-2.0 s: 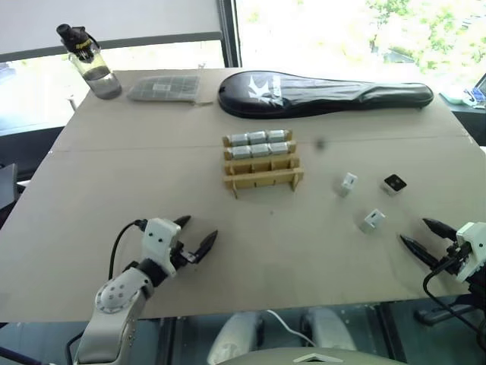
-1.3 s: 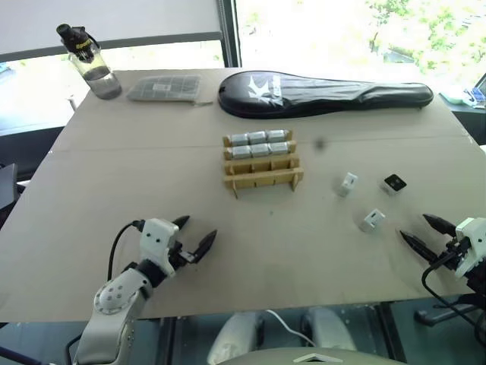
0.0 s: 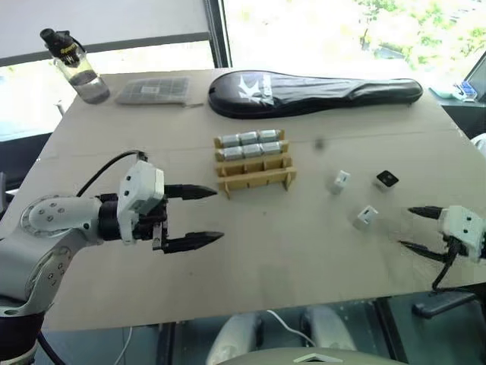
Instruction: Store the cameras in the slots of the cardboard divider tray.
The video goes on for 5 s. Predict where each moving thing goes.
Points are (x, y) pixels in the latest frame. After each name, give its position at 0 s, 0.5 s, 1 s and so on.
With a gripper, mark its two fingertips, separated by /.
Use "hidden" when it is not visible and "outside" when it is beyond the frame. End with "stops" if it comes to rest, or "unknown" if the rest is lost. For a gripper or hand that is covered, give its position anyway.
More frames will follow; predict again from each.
small silver camera: (365, 217) (369, 219) (370, 219) (368, 219) (369, 218) (344, 202) (253, 128) (223, 142) (211, 156) (211, 165) (212, 170)
small silver camera with black face: (386, 181) (389, 181) (390, 181) (389, 181) (390, 181) (387, 181) (382, 179) hidden hidden (367, 172) (367, 172)
small silver camera: (340, 182) (343, 182) (344, 182) (342, 182) (344, 182) (342, 182) (335, 181) (323, 180) (321, 180) hidden hidden
left gripper: (218, 192)/(225, 234) (220, 204)/(218, 250) (220, 209)/(219, 255) (218, 211)/(219, 256) (216, 212)/(218, 257) (213, 208)/(216, 252) (192, 189)/(199, 231) (150, 182)/(165, 219) (139, 181)/(156, 216) stops
right gripper: (408, 209)/(398, 241) (381, 198)/(390, 231) (357, 208)/(379, 238) (365, 211)/(390, 239) (361, 208)/(377, 227) (341, 193)/(348, 205) (252, 122)/(253, 137) (224, 136)/(223, 148) (212, 149)/(212, 162) (211, 159)/(211, 171) (211, 161)/(214, 176)

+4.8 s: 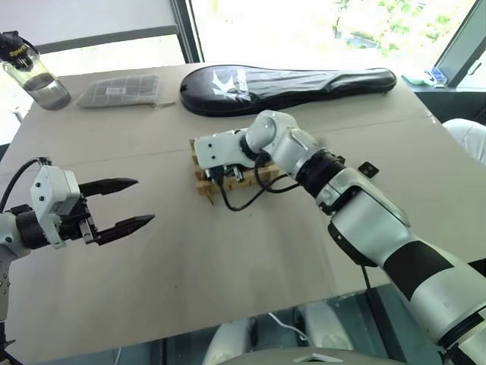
small silver camera: (212, 170) (213, 171) (220, 170) (226, 170) (229, 169) stops
small silver camera with black face: (367, 172) (367, 172) hidden (377, 176) (381, 177) (382, 177) (380, 176) (341, 149) (282, 129) (261, 133) (262, 136)
left gripper: (139, 181)/(156, 216) (141, 184)/(158, 217) (157, 180)/(172, 214) (184, 173)/(194, 210) (199, 169)/(206, 207) (200, 169)/(207, 207) (199, 171)/(205, 208) (223, 146)/(235, 176) (248, 121)/(266, 145) (255, 119)/(265, 131) (254, 122)/(260, 129)
right gripper: (211, 163)/(212, 175) (211, 159)/(217, 178) (241, 142)/(240, 169) (333, 145)/(320, 169) (393, 166)/(375, 182) (396, 173)/(376, 186) (387, 172)/(371, 184) (344, 139)/(338, 158) (282, 115)/(285, 141) (260, 117)/(266, 144) (261, 120)/(267, 147)

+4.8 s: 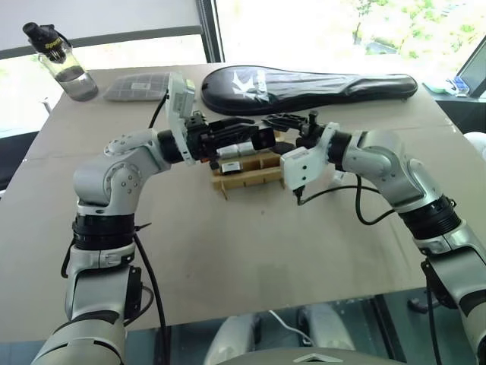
small silver camera with black face: (262, 136) (261, 137) (260, 138) (255, 134) (248, 136) (247, 157) (259, 154) (260, 158) (259, 162) (258, 164) (256, 165)
left gripper: (255, 121)/(260, 127) (253, 123)/(260, 131) (251, 125)/(260, 135) (247, 123)/(256, 133) (242, 127)/(251, 138) (242, 147)/(250, 159) (254, 144)/(261, 156) (255, 148)/(262, 160) (254, 149)/(261, 164) (243, 138)/(249, 166) (194, 157)/(206, 190)
right gripper: (261, 120)/(267, 147) (260, 121)/(267, 148) (259, 121)/(267, 148) (295, 137)/(287, 165) (339, 162)/(316, 192) (369, 201)/(351, 233) (369, 205)/(353, 237) (371, 198)/(353, 232) (372, 199)/(353, 232) (372, 195)/(350, 222) (354, 167)/(330, 173)

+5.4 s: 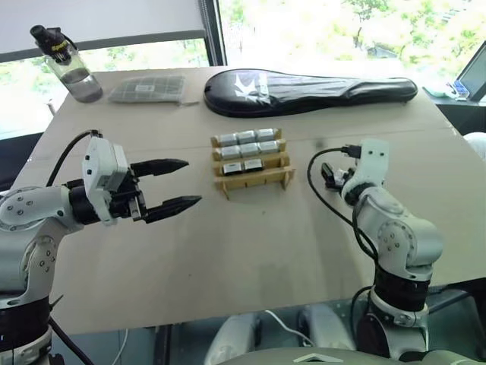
small silver camera: (232, 169) (227, 170) (226, 170) stops
small silver camera with black face: (253, 166) (248, 167) stops
small silver camera: (338, 179) (338, 180) (336, 179) (311, 165) (314, 164) (312, 165) (311, 165) (309, 159) (305, 128) (262, 140) (260, 141)
left gripper: (189, 163)/(202, 197) (190, 160)/(204, 195) (190, 157)/(203, 192) (191, 157)/(206, 192) (185, 157)/(200, 192) (185, 158)/(199, 192) (185, 158)/(199, 192) (191, 149)/(205, 181) (218, 109)/(236, 130) (251, 115)/(262, 138) (249, 121)/(259, 139)
right gripper: (350, 168)/(324, 163) (353, 175)/(331, 170) (345, 174)/(333, 172) (331, 138)/(320, 140) (320, 135)/(305, 142) (317, 142)/(303, 155) (314, 149)/(301, 169) (310, 149)/(303, 166) (302, 113)/(302, 138) (254, 125)/(261, 151) (250, 127)/(259, 153)

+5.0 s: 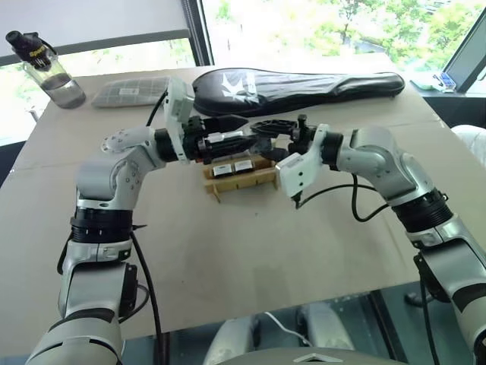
small silver camera: (222, 171) (222, 171) (230, 169) (236, 167) (236, 168) (237, 168) (237, 168) hidden (236, 168) (236, 170) (245, 170)
small silver camera with black face: (244, 167) (244, 167) (251, 165) (256, 164) (257, 165) (257, 165) (257, 165) (257, 166) (257, 166) (256, 167) (266, 167)
small silver camera: (260, 141) (257, 142) (262, 140) (270, 144) (273, 149) (276, 153) (279, 157) (279, 160) (277, 163) (277, 164) (286, 164)
left gripper: (249, 121)/(259, 139) (248, 126)/(256, 138) (255, 128)/(262, 139) (265, 133)/(270, 145) (269, 139)/(274, 150) (273, 144)/(276, 155) (276, 146)/(281, 158) (273, 152)/(279, 163) (271, 129)/(279, 159) (210, 176)/(229, 200) (182, 228)/(210, 246)
right gripper: (250, 127)/(259, 153) (247, 124)/(257, 155) (317, 134)/(300, 167) (365, 171)/(343, 200) (375, 185)/(354, 216) (384, 196)/(361, 228) (383, 195)/(361, 227) (385, 195)/(362, 226) (385, 195)/(362, 227) (393, 215)/(370, 243) (392, 217)/(369, 242)

